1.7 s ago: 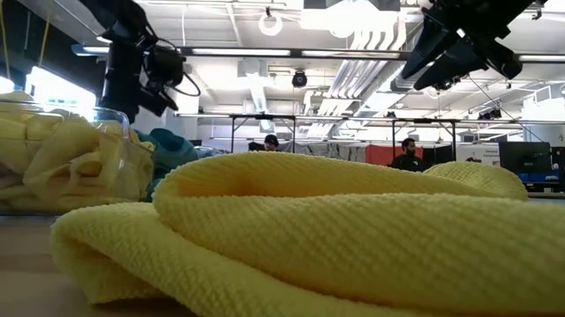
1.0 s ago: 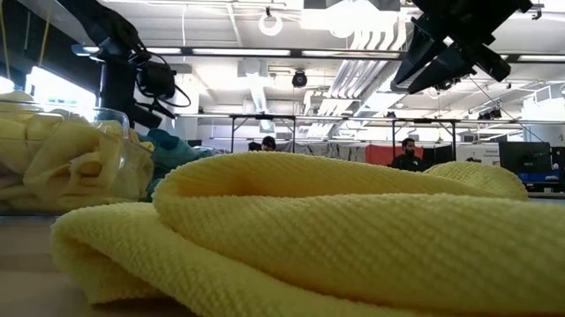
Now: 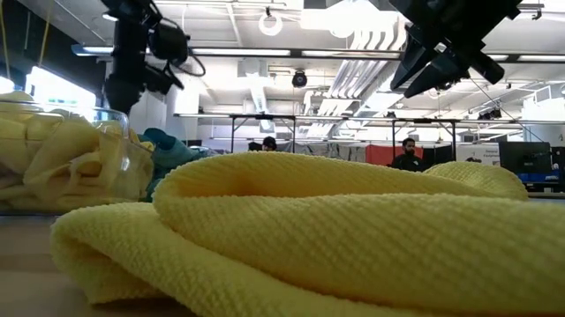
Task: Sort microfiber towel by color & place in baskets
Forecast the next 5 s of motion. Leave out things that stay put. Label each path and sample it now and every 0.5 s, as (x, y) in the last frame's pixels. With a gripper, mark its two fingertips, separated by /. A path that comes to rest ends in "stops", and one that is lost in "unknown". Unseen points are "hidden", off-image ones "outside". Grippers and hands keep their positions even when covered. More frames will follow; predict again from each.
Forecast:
yellow towel with orange trim: (327, 236) (327, 236) (327, 236) (327, 236) (327, 236) (327, 236) (327, 236) (321, 240) (298, 220) (274, 201) (185, 167)
robot's left gripper: (122, 123)/(120, 127) (167, 107)/(172, 104) (201, 82)/(209, 75) (239, 66)/(251, 56) (251, 34)/(269, 21) (248, 25)/(271, 5) (370, 101)/(412, 76) (351, 237)/(399, 229) (354, 272)/(359, 272) outside outside
robot's right gripper: (392, 88)/(404, 96) (392, 89)/(404, 96) (400, 112)/(409, 117) (407, 116)/(415, 121) (435, 106)/(442, 114) (475, 84)/(482, 98) (500, 82)/(503, 95) (517, 91)/(517, 101) (513, 92)/(513, 102) (510, 92)/(510, 101) (500, 89)/(500, 97)

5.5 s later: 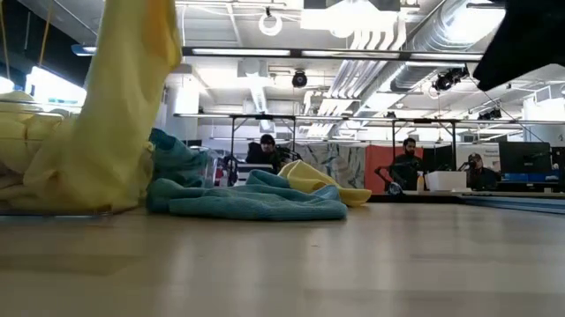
yellow towel with orange trim: (109, 114) (131, 75) (100, 76) (69, 77) (56, 99) (58, 126) (60, 136) (62, 132) (62, 133) (63, 140) (64, 145)
robot's left gripper: outside outside outside outside (96, 84)/(96, 84) (91, 148)/(92, 149) (96, 186)/(98, 189) (112, 125)/(112, 125) (63, 93)/(59, 92) (52, 147)/(44, 148) (57, 160)/(45, 163)
robot's right gripper: (477, 82)/(482, 92) (445, 83)/(455, 93) (414, 93)/(426, 101) (408, 94)/(421, 103) (412, 99)/(424, 107) stops

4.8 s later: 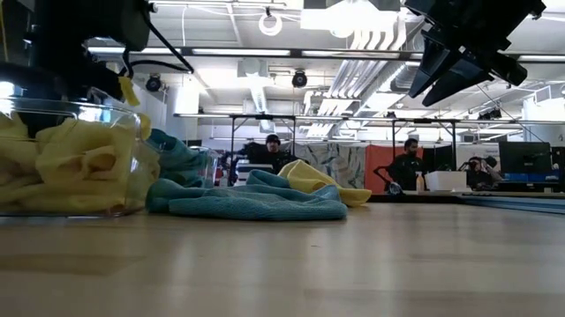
yellow towel with orange trim: (64, 144) (64, 146) (65, 148) (69, 142) (72, 136) stops
blue microfiber towel: (247, 203) (247, 203) (247, 203) (248, 203) (250, 203) (250, 203) (250, 203) (250, 203) (257, 203) (295, 189) (350, 120)
robot's left gripper: (54, 153)/(45, 154) (57, 174)/(43, 178) (53, 185)/(37, 190) (65, 153)/(54, 157) (101, 105)/(95, 105) (156, 116)/(151, 116) (160, 97)/(157, 91) (154, 63)/(152, 53) (157, 57)/(155, 46) (190, 50)/(191, 38) (265, 18)/(269, 9)
robot's right gripper: (411, 97)/(423, 105) (407, 122)/(420, 128) (403, 122)/(417, 129) (404, 122)/(417, 129) (404, 123)/(417, 129) (379, 109)/(392, 118) (310, 77)/(320, 87) (283, 111)/(294, 115) (311, 201)/(323, 200) (338, 163)/(338, 163) (368, 57)/(368, 57)

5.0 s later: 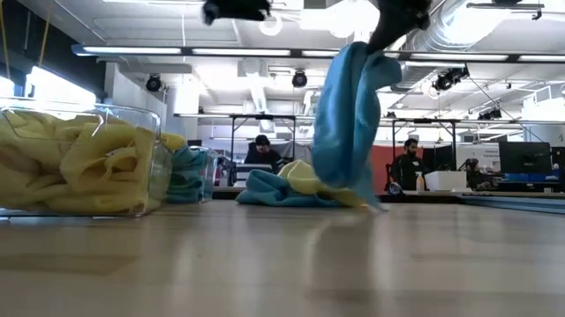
blue microfiber towel: (350, 120) (340, 130) (313, 120) (293, 91) (285, 90) (234, 84) (177, 84) (172, 120) (175, 154) (175, 162) (173, 152)
robot's left gripper: (265, 18)/(269, 9) (306, 10)/outside (305, 17)/outside (326, 47)/(342, 23) (336, 49)/(342, 39) (272, 51)/(272, 50) (212, 64)/(212, 64) (205, 115)/(205, 115) (175, 173)/(175, 173) (174, 186)/(175, 185) (173, 159)/(177, 158)
robot's right gripper: (368, 57)/(368, 57) (376, 80)/(376, 80) (347, 49)/(347, 49) (325, 12)/(325, 12) (331, 26)/(331, 27) (336, 38)/(340, 48) (334, 51)/(341, 61) (330, 67)/(339, 76) (324, 83)/(335, 91) stops

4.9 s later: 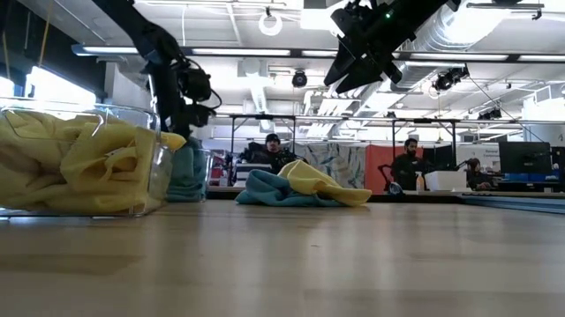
blue microfiber towel: (174, 155) (171, 139) (170, 130) (171, 136) (174, 154) (176, 158) (177, 153) stops
yellow microfiber towel: (320, 185) (320, 185) (320, 185) (320, 185) (320, 185) (320, 185) (320, 185) (320, 185) (320, 185) (321, 186) (331, 162)
robot's left gripper: (175, 165)/(179, 164) (172, 143)/(177, 141) (166, 120)/(170, 120) (179, 118)/(183, 116) (175, 171)/(180, 171) (175, 163)/(180, 162) (173, 118)/(180, 115) (207, 90)/(212, 82) (242, 51)/(243, 43) (246, 46)/(247, 37) (250, 47)/(254, 37)
robot's right gripper: (325, 84)/(336, 91) (325, 84)/(336, 92) (326, 84)/(336, 91) (326, 85)/(337, 92) (328, 86)/(339, 92) (330, 89)/(341, 95) (331, 92)/(342, 97) (319, 110)/(330, 114) (309, 161)/(318, 162) (314, 178)/(315, 178) (328, 132)/(328, 132)

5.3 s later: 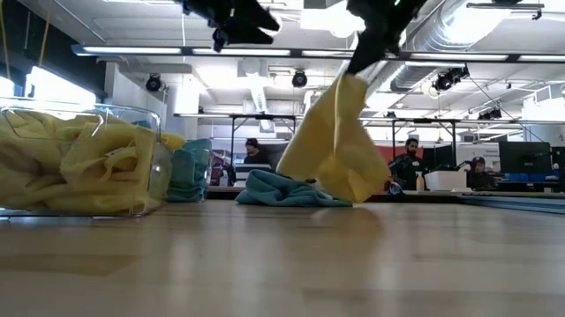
yellow towel with orange trim: (72, 136) (72, 136) (72, 136) (72, 136) (72, 136) (72, 136) (72, 138) (71, 147) (69, 158) (68, 159) (71, 151)
yellow microfiber towel: (337, 148) (356, 112) (329, 97) (316, 89) (253, 61) (138, 46) (93, 59) (94, 105) (93, 134) (91, 136) (92, 104)
robot's left gripper: (273, 41)/(278, 30) (326, 3)/outside (351, 28)/(359, 15) (335, 53)/(339, 48) (294, 11)/(294, 11) outside (159, 19)/(159, 19) (152, 96)/(152, 96) (113, 163)/(113, 163) (110, 165)/(118, 160) (120, 105)/(125, 97)
robot's right gripper: (346, 78)/(346, 78) (355, 31)/(355, 31) (347, 3)/(347, 3) (351, 11)/(351, 11) (361, 23)/(362, 28) (368, 72)/(372, 77) (364, 71)/(369, 78) (363, 71)/(368, 77) (361, 72)/(367, 78) (354, 70)/(361, 76) (353, 69)/(360, 75)

